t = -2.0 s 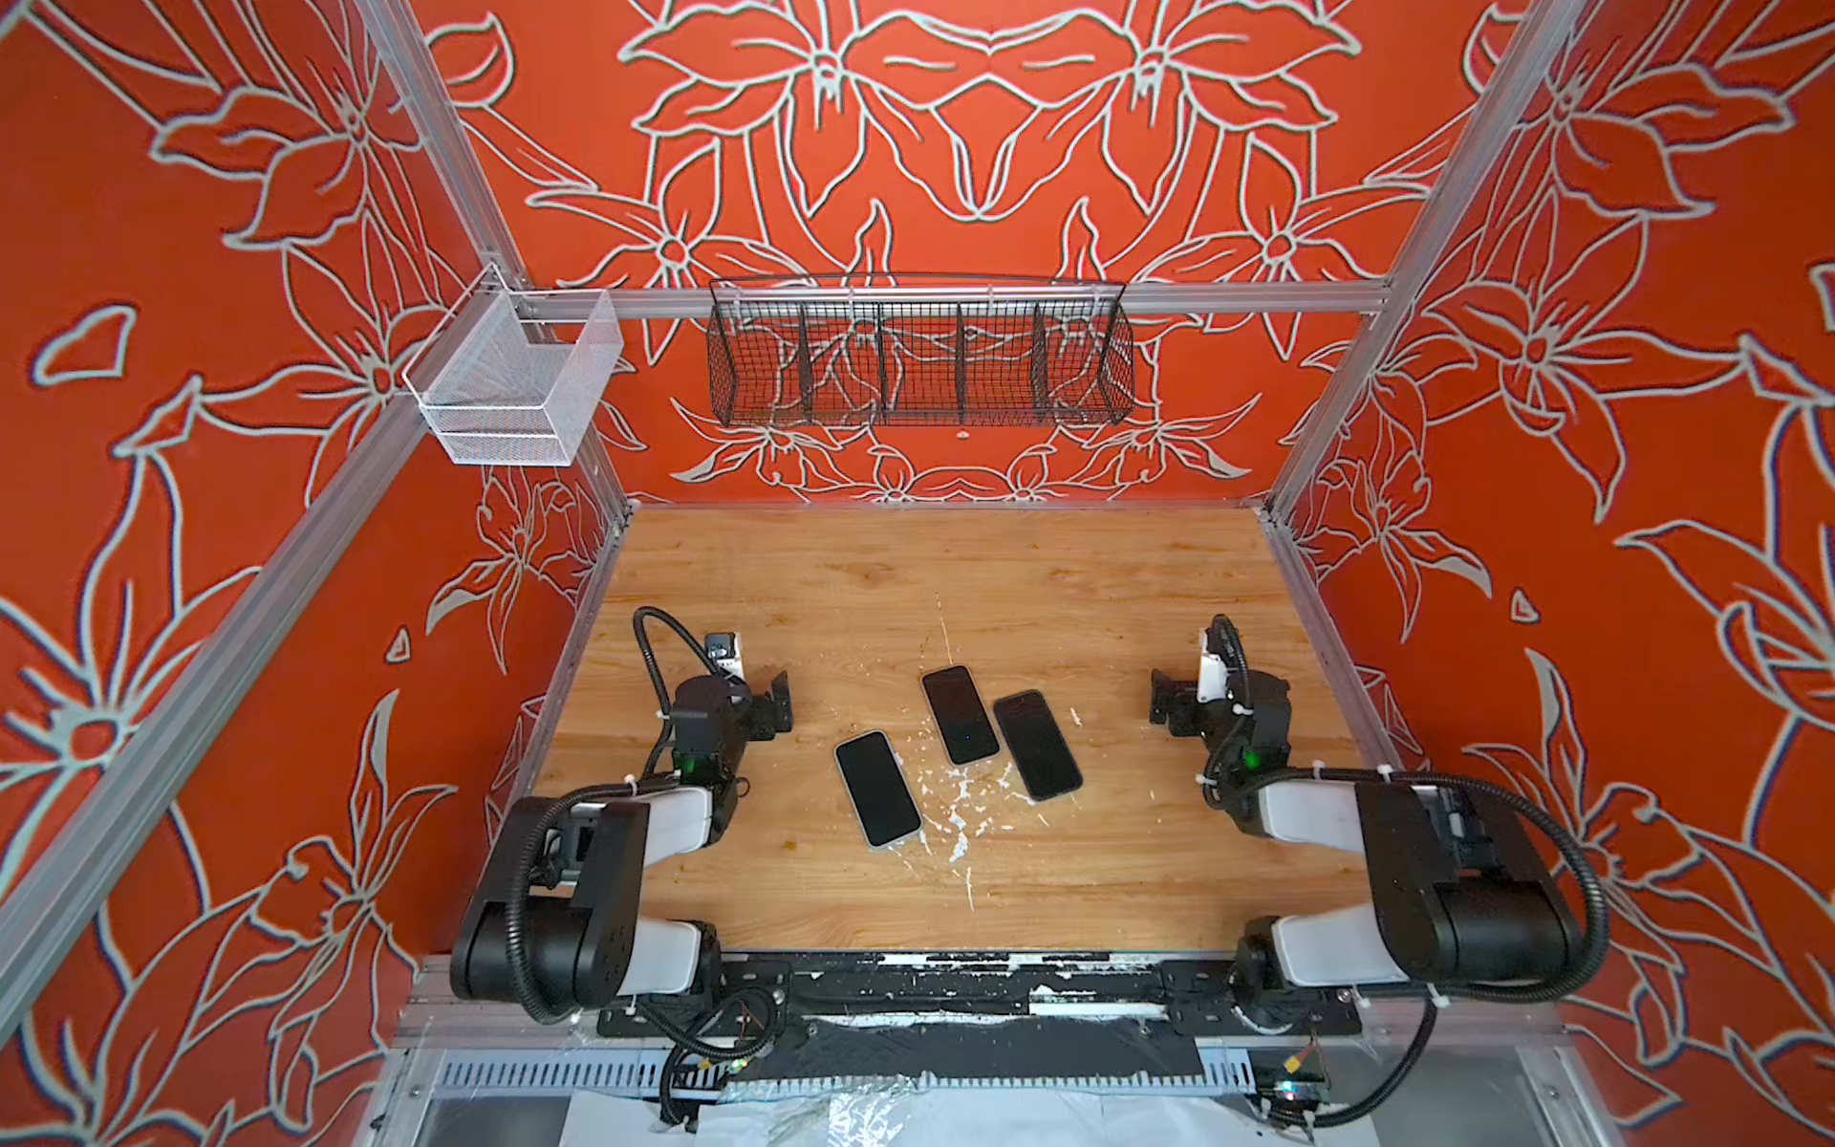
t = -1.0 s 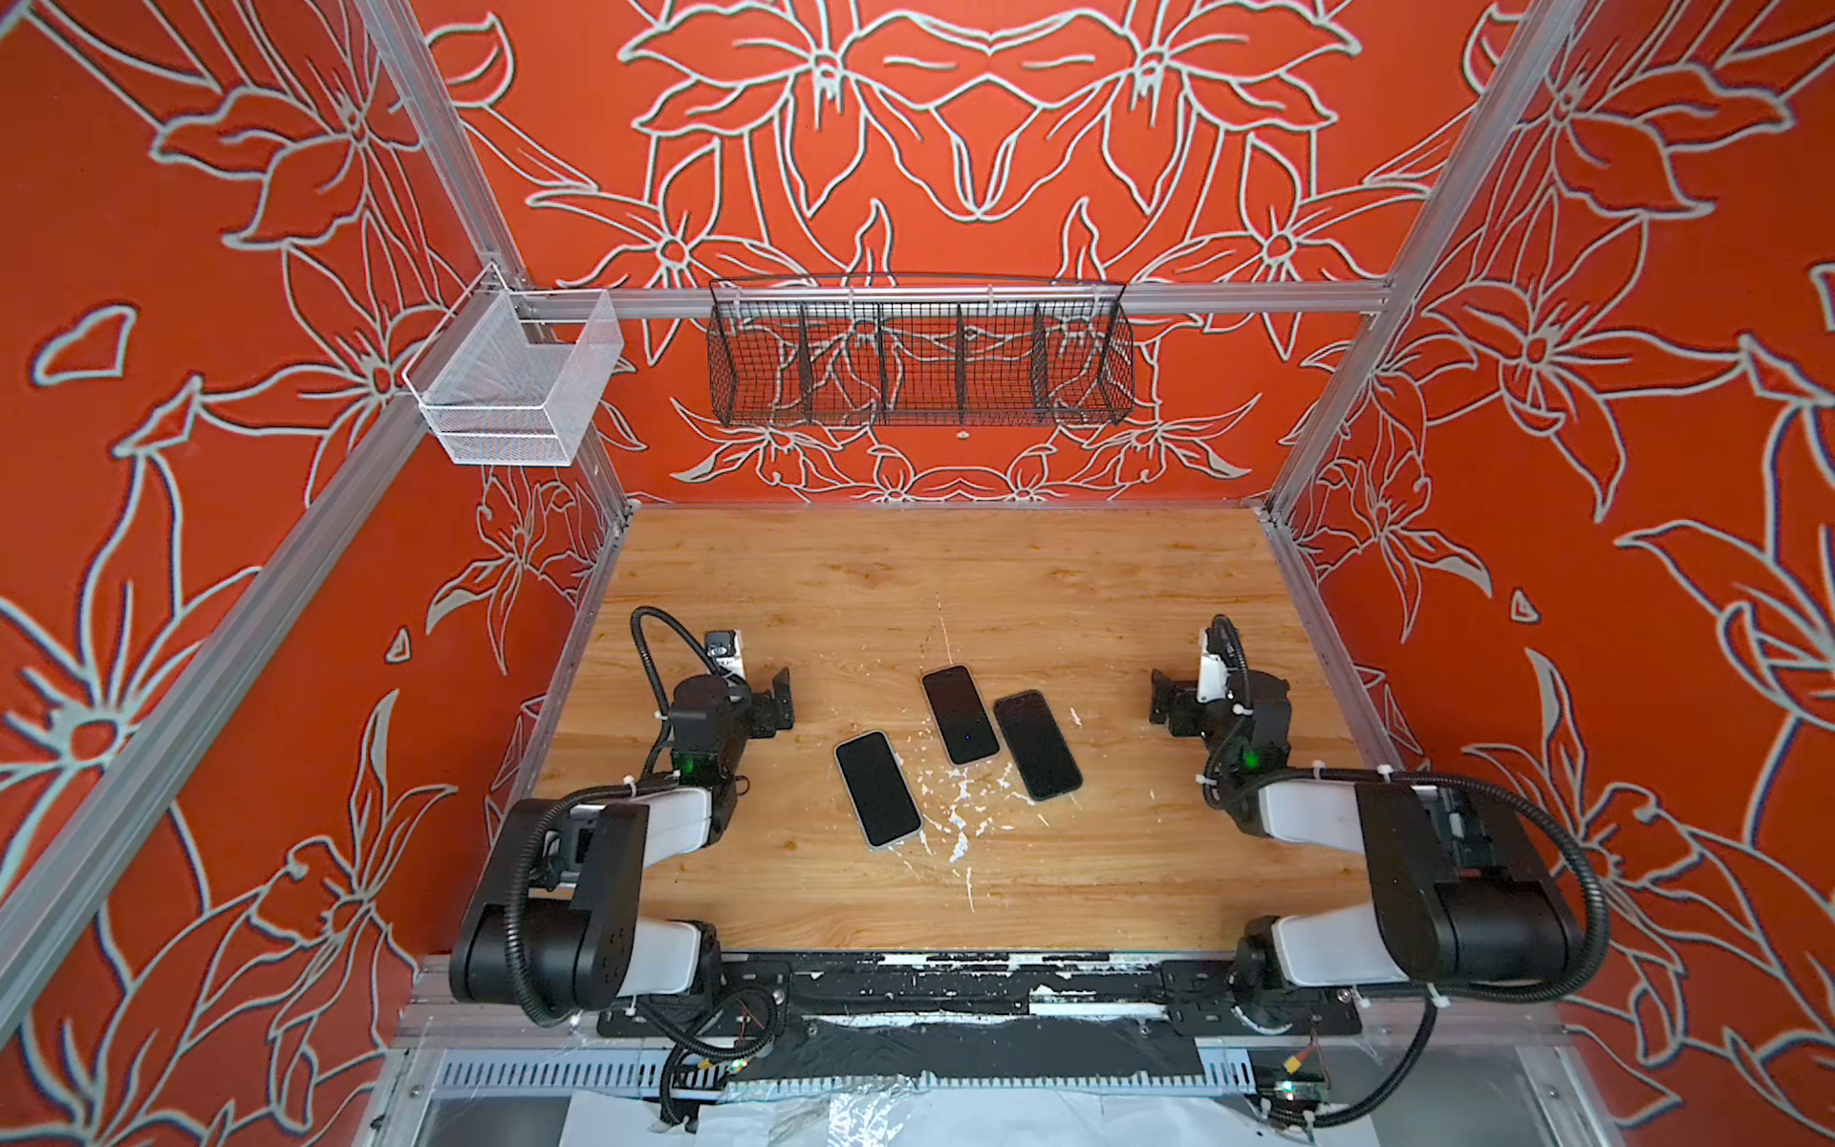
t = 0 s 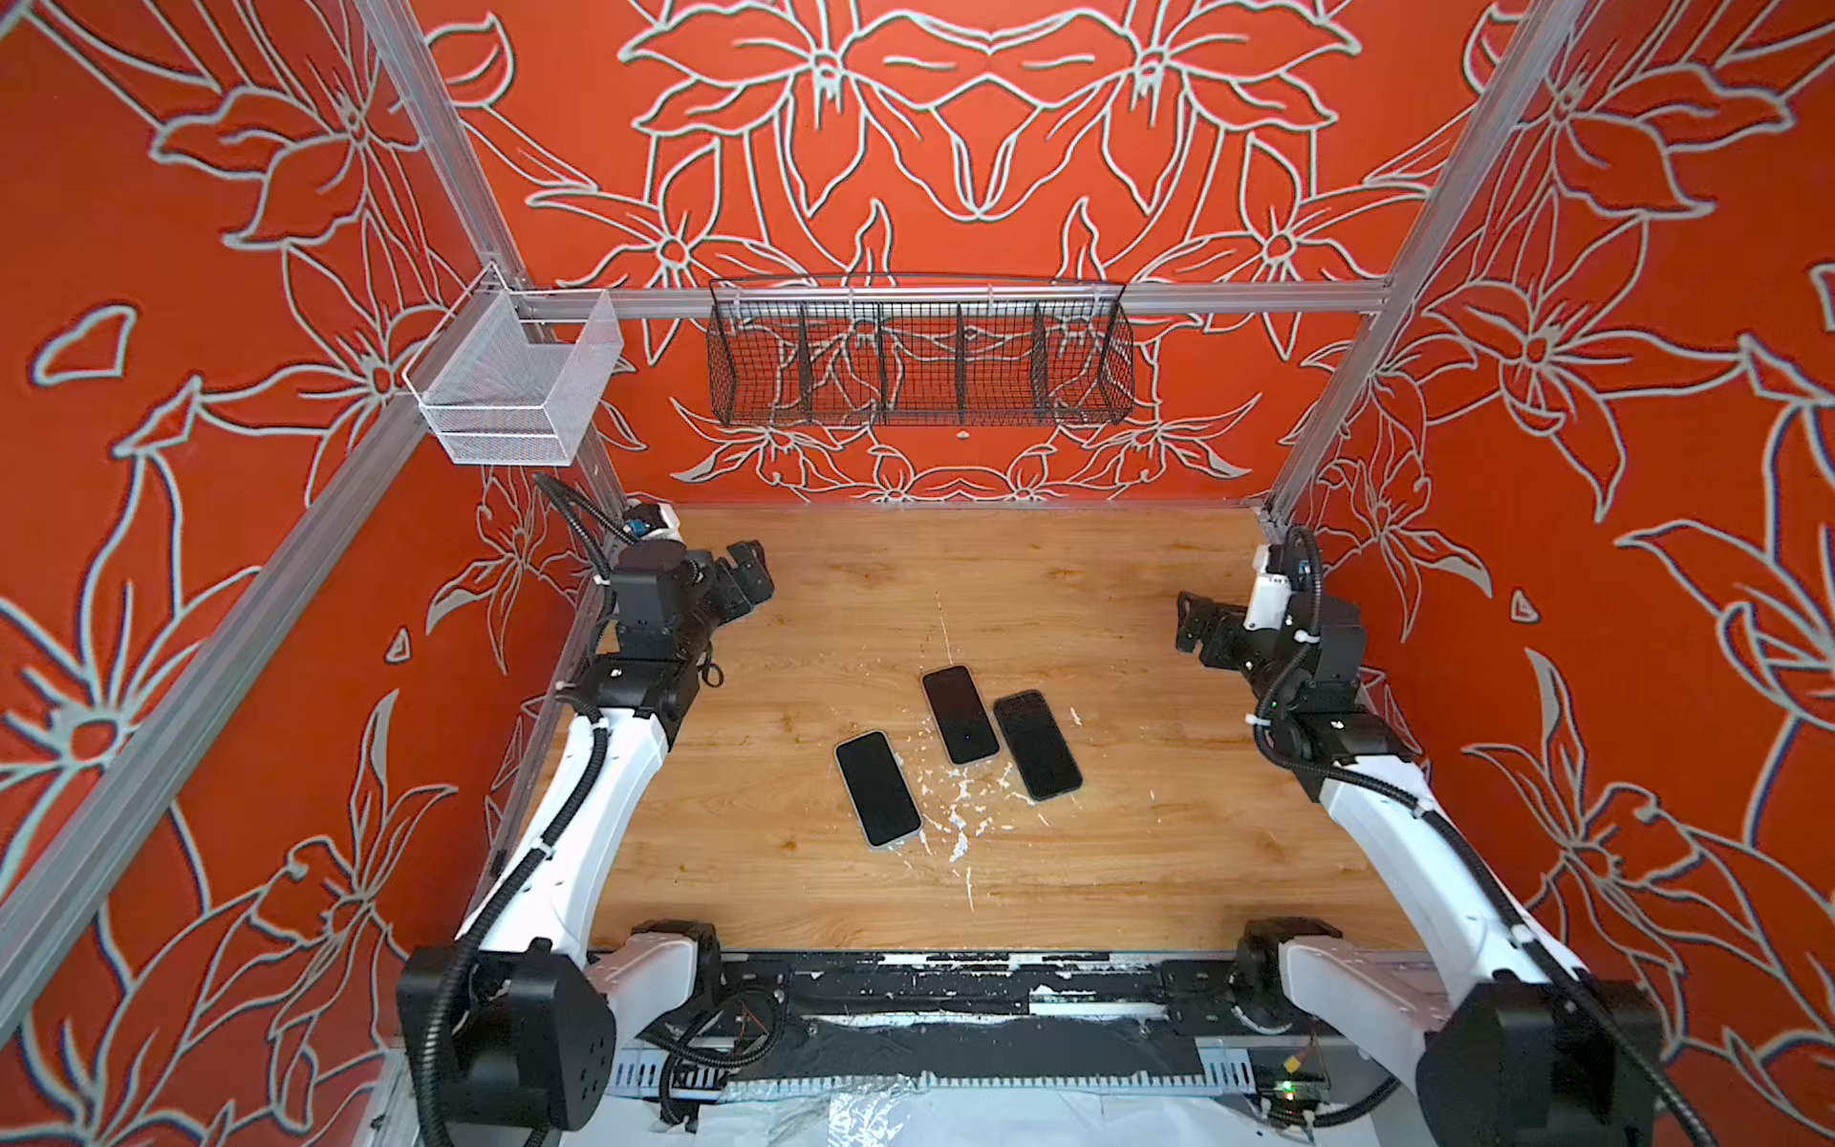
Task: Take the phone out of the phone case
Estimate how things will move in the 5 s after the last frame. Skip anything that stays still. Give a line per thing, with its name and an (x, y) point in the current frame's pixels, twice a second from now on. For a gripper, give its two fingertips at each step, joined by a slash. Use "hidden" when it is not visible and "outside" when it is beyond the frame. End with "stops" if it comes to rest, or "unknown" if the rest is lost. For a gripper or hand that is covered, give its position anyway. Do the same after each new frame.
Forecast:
left gripper: (751, 542)/(766, 568) (860, 502)/(875, 519) (853, 557)/(865, 574) (847, 565)/(858, 583) (846, 565)/(857, 582) (846, 564)/(857, 581) (846, 562)/(857, 579) (849, 562)/(860, 579) (854, 565)/(866, 582) (864, 576)/(879, 595) (901, 623)/(927, 651)
right gripper: (1184, 596)/(1178, 631) (1078, 628)/(1087, 660) (1030, 709)/(1041, 748) (1012, 739)/(1030, 784) (1006, 750)/(1044, 776) (1006, 755)/(1067, 746) (1006, 757)/(1067, 746) (1006, 757)/(1067, 746) (1006, 754)/(1064, 743) (1012, 742)/(1069, 730) (1011, 735)/(1065, 724)

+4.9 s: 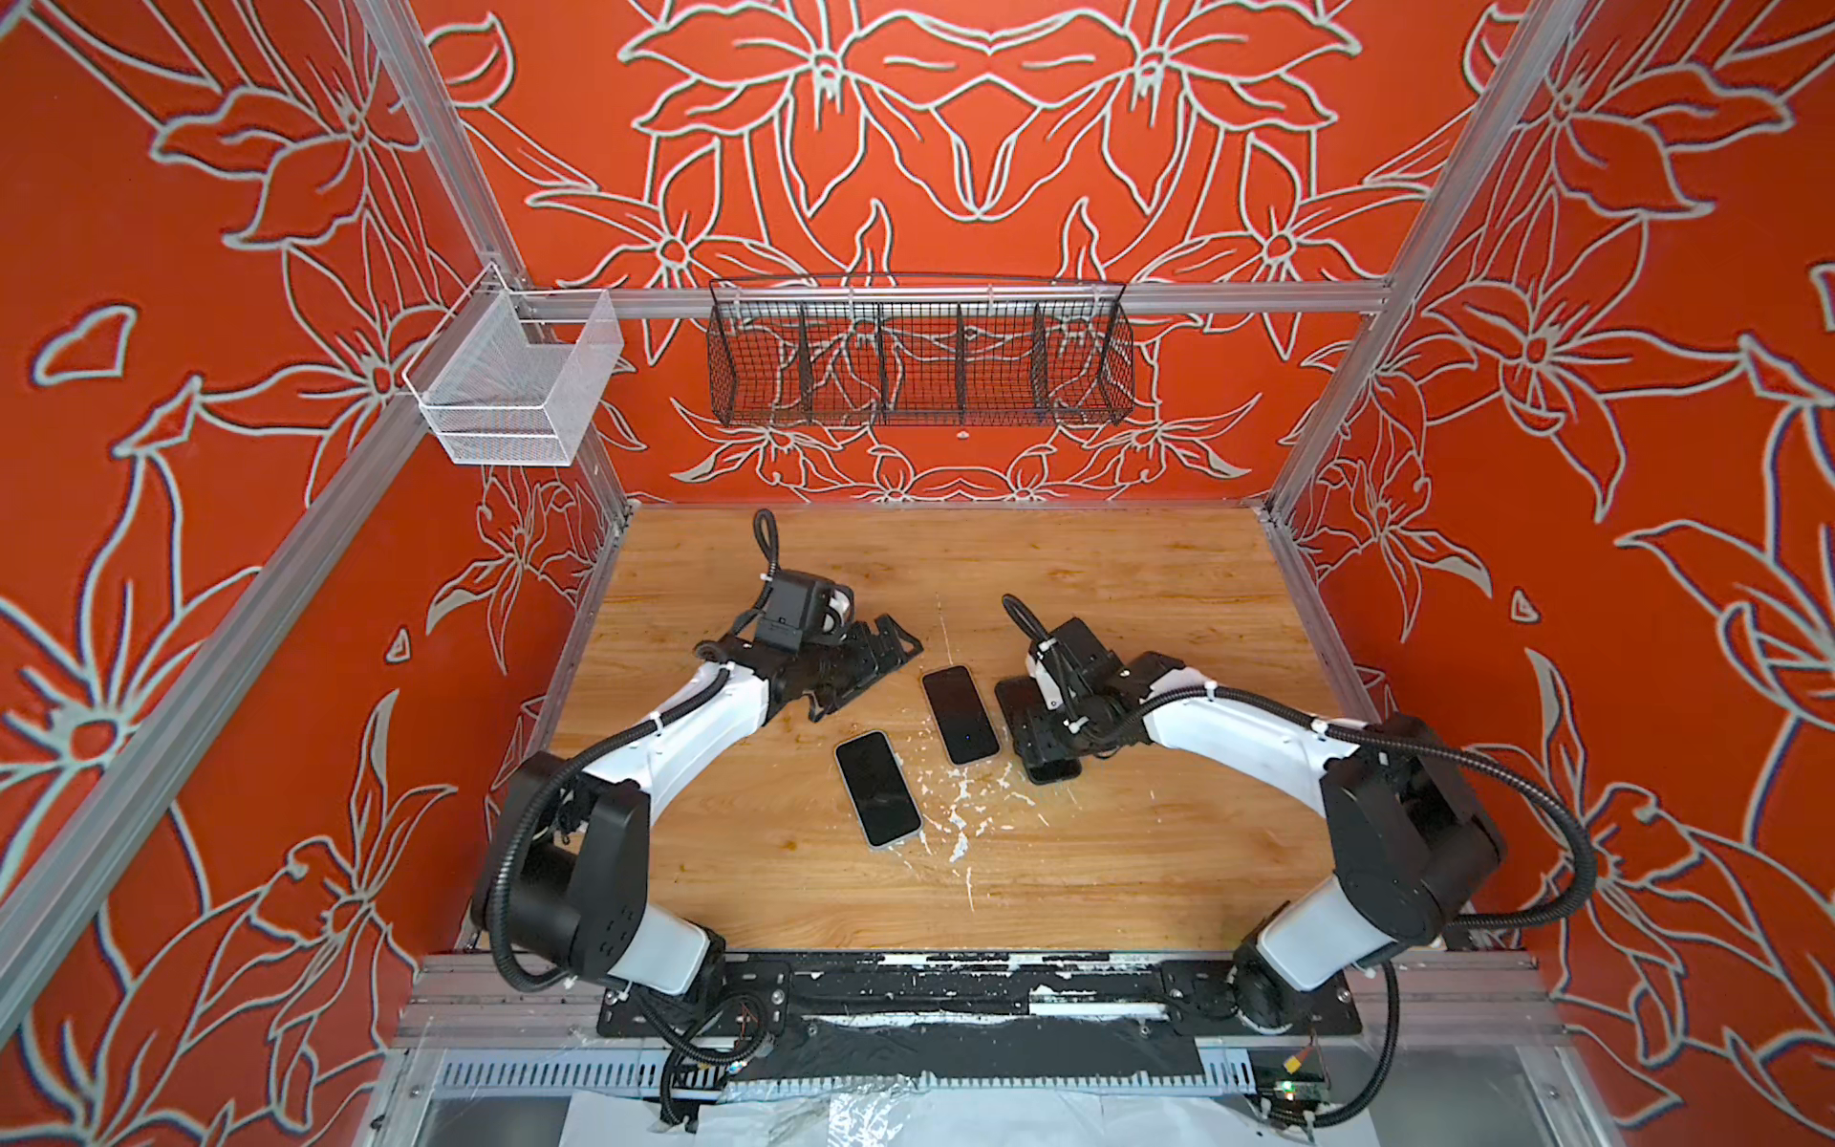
black phone in dark case: (1038, 728) (1031, 720) (1024, 712) (1023, 710) (1024, 711) (1024, 711) (996, 688) (973, 646) (971, 625) stops
left gripper: (892, 619)/(920, 648) (937, 637)/(953, 661) (982, 654)/(985, 674) (1004, 664)/(1001, 682) (1004, 665)/(1001, 682) (1001, 668)/(998, 685) (978, 657)/(973, 674) (951, 622)/(950, 639) (946, 602)/(948, 619) stops
right gripper: (1012, 737)/(1067, 725) (1008, 729)/(1060, 720) (1003, 721)/(1053, 714) (1001, 719)/(1051, 713) (1001, 720)/(1052, 714) (1003, 720)/(1052, 714) (1029, 688)/(1045, 705) (1033, 698)/(1041, 714) (1021, 693)/(1029, 708) (1005, 682)/(1014, 697) (990, 673)/(1001, 690)

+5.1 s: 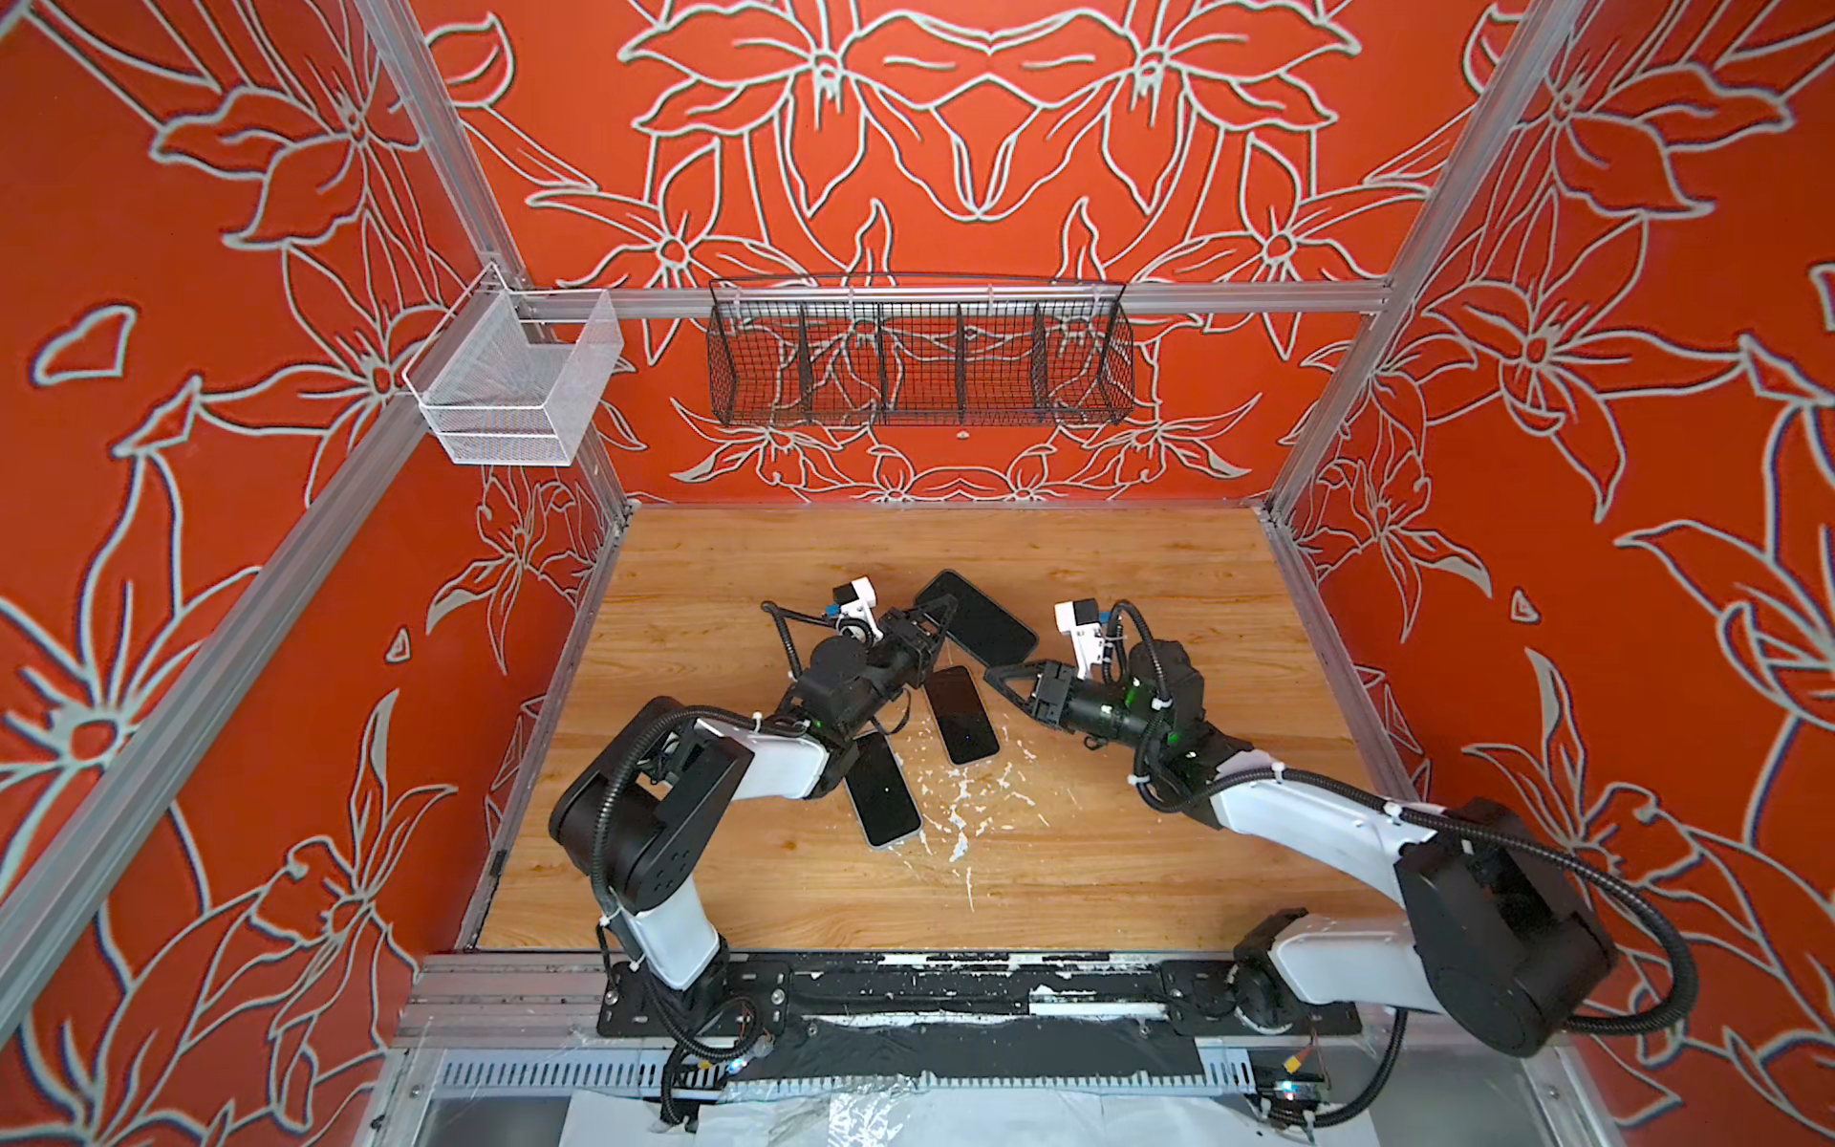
right gripper: (986, 671)/(998, 688) (986, 668)/(998, 685) (986, 663)/(998, 683) (983, 660)/(995, 677) (985, 661)/(996, 678) (992, 665)/(1000, 682) (992, 667)/(1001, 683) (999, 675)/(1008, 690) (1021, 688)/(1029, 703) (1034, 680)/(1036, 697) (1018, 687)/(1016, 703)

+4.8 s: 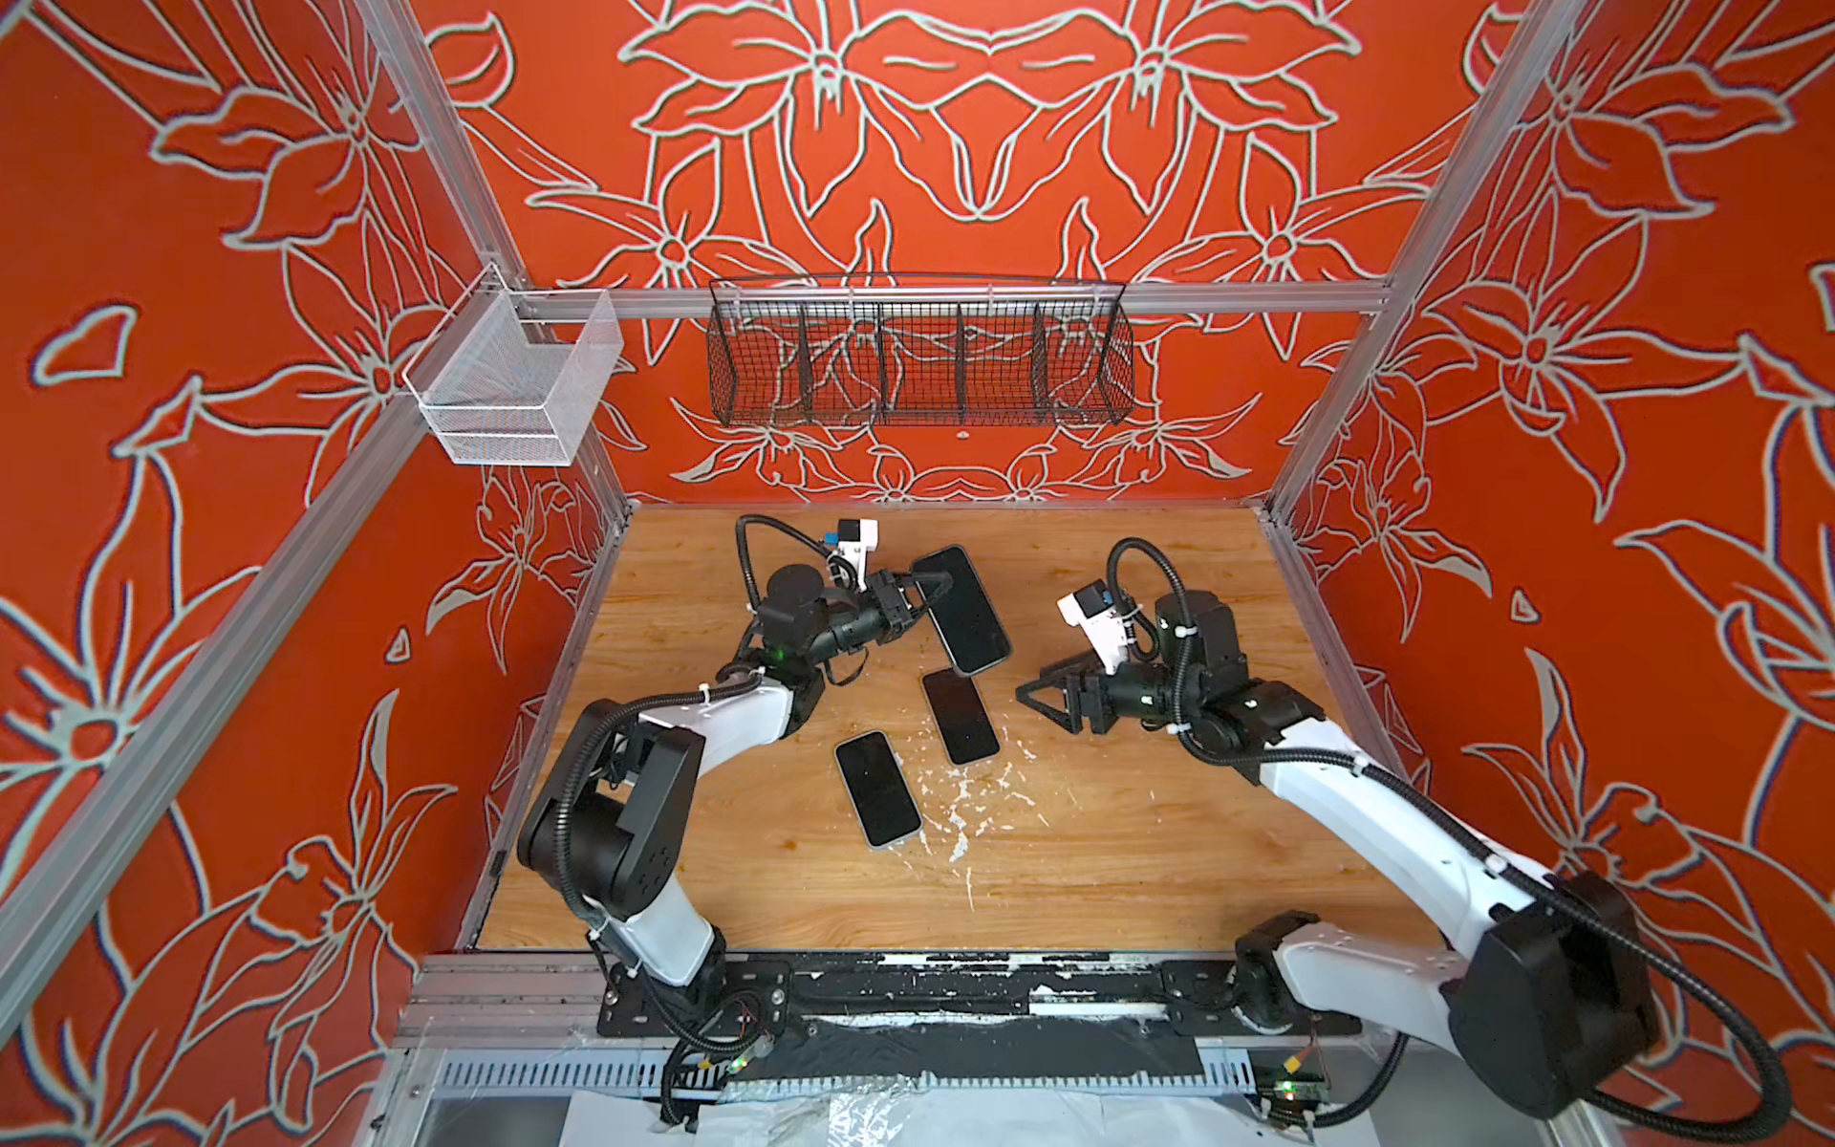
black phone in dark case: (960, 611) (969, 609) (975, 608) (972, 612) (968, 624) (972, 632) (969, 639) (962, 641) (959, 639) (965, 646) (972, 657)
left gripper: (949, 579)/(946, 594) (966, 577)/(961, 589) (975, 577)/(969, 588) (978, 583)/(972, 594) (975, 593)/(970, 604) (980, 600)/(975, 612) (978, 606)/(972, 617) (970, 606)/(964, 618) (968, 605)/(962, 617) (975, 611)/(969, 622) (984, 619)/(978, 631)
right gripper: (1021, 685)/(1021, 700) (1014, 690)/(1008, 708) (1012, 694)/(1004, 717) (1015, 694)/(1006, 717) (1015, 692)/(1006, 715) (1009, 693)/(1001, 718) (1003, 696)/(996, 722) (996, 697)/(992, 723) (992, 698)/(988, 724) (989, 706)/(983, 730) (983, 718)/(978, 737)

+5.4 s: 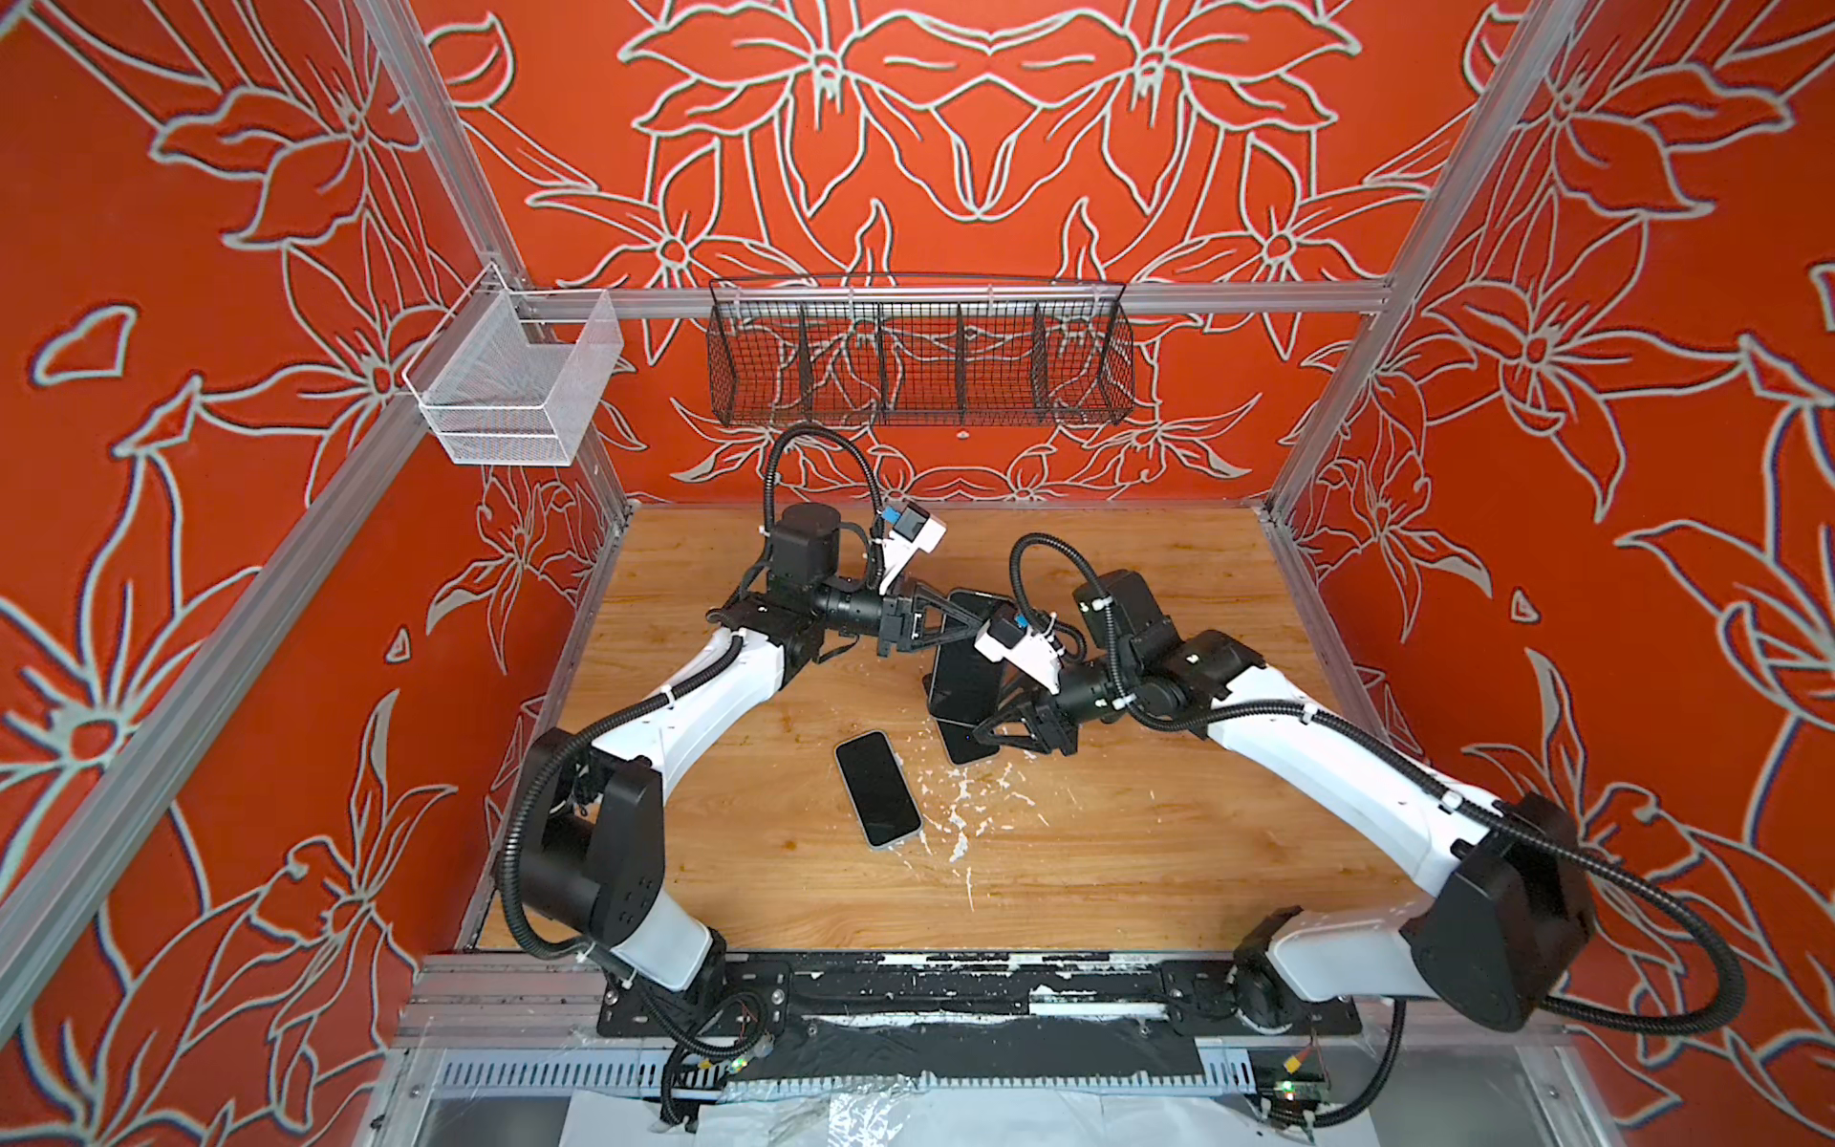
black phone in dark case: (972, 660) (968, 662) (968, 662) (972, 654) (970, 646) (967, 643) (966, 638) (966, 630) stops
left gripper: (986, 619)/(981, 631) (982, 623)/(977, 635) (982, 624)/(976, 636) (989, 618)/(982, 629) (989, 612)/(980, 623) (983, 609)/(974, 621) (979, 603)/(971, 614) (975, 594)/(968, 605) (972, 585)/(966, 596) stops
right gripper: (983, 720)/(978, 737) (978, 723)/(971, 739) (977, 722)/(969, 736) (981, 715)/(979, 730) (978, 708)/(981, 722) (979, 705)/(984, 720) (985, 705)/(991, 720) (993, 705)/(999, 720) (1001, 705)/(1006, 720) stops

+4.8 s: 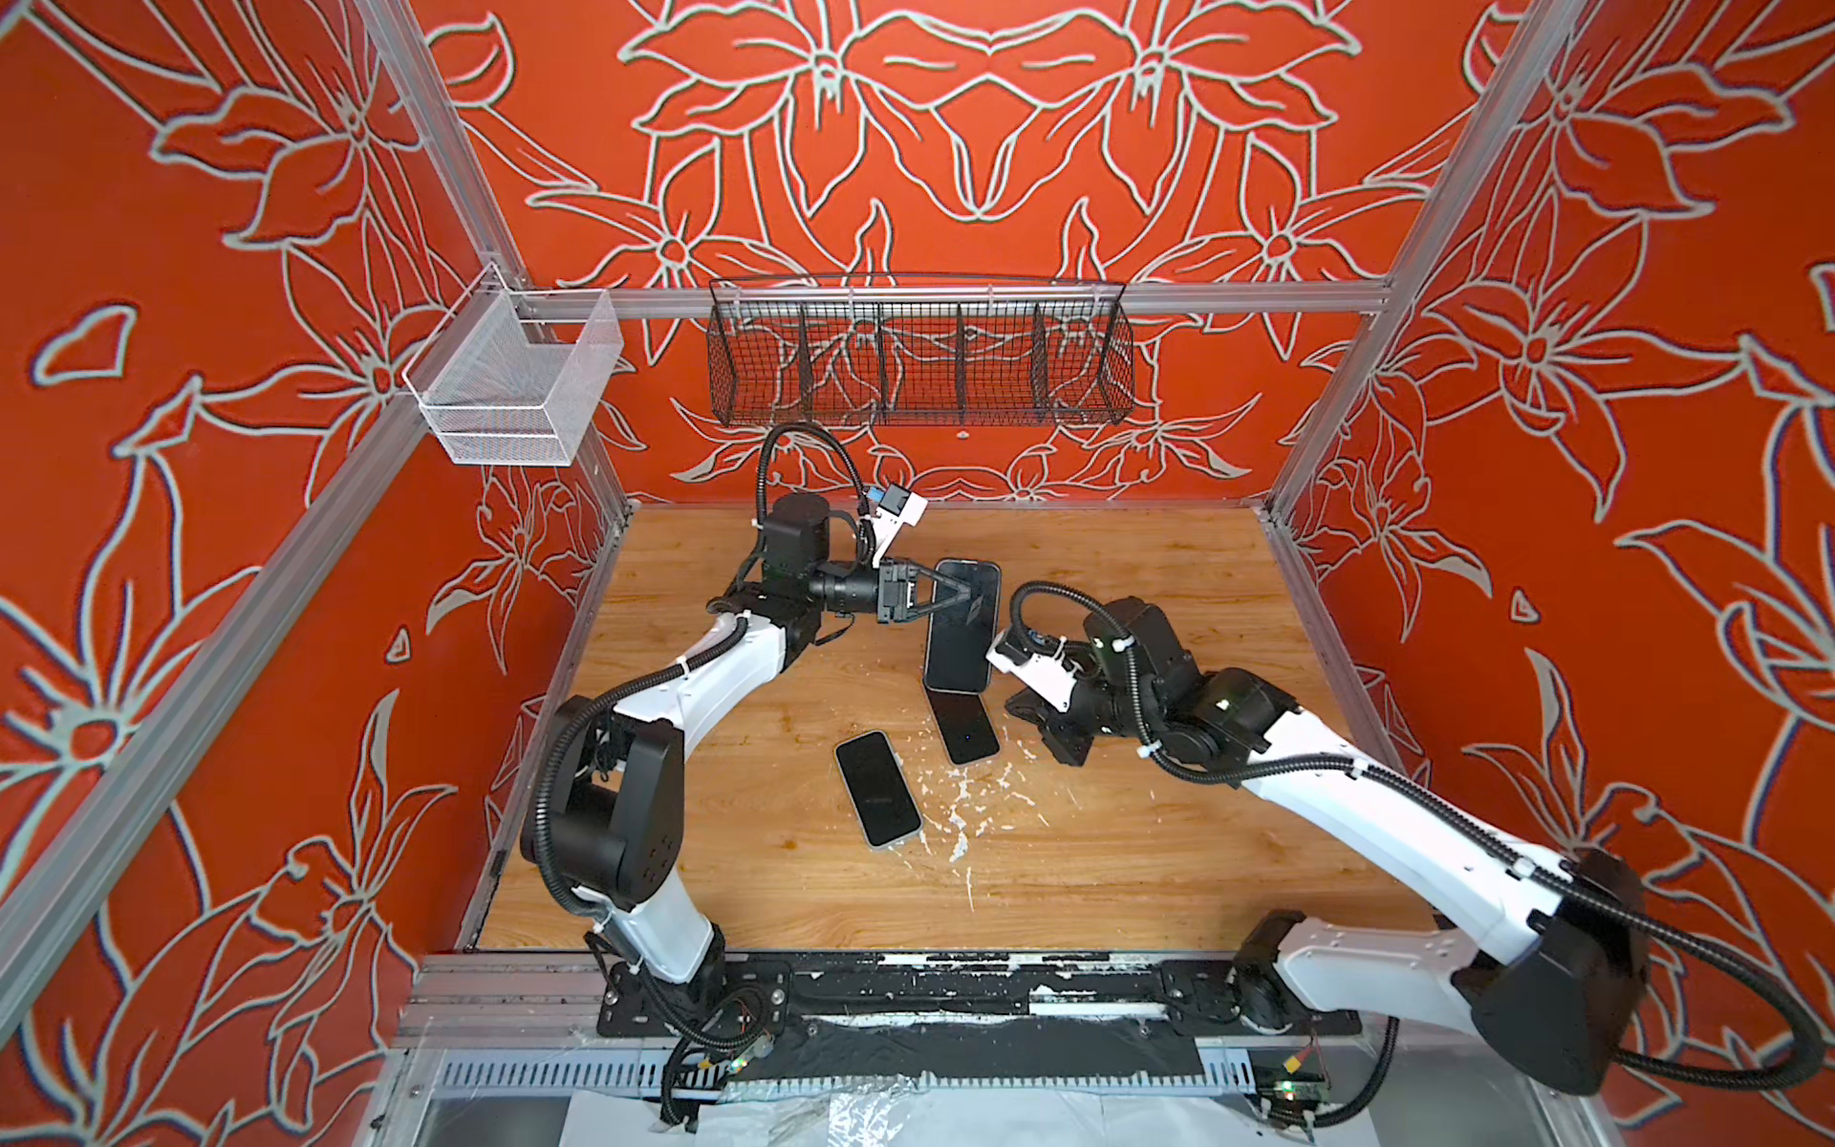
black phone in dark case: (960, 625) (946, 622) (916, 616) (897, 602) stops
left gripper: (969, 591)/(963, 602) (949, 588)/(943, 599) (916, 579)/(910, 593) (886, 571)/(883, 588) (874, 577)/(871, 594) (871, 577)/(868, 594) (873, 576)/(870, 593) (865, 584)/(862, 601) (864, 577)/(861, 595) stops
right gripper: (1006, 700)/(1012, 714) (1015, 688)/(1018, 700) (1035, 685)/(1011, 713) (1032, 674)/(998, 703) (969, 666)/(961, 688) (938, 659)/(945, 681) (931, 653)/(943, 680) (924, 651)/(939, 680) (916, 653)/(931, 679) stops

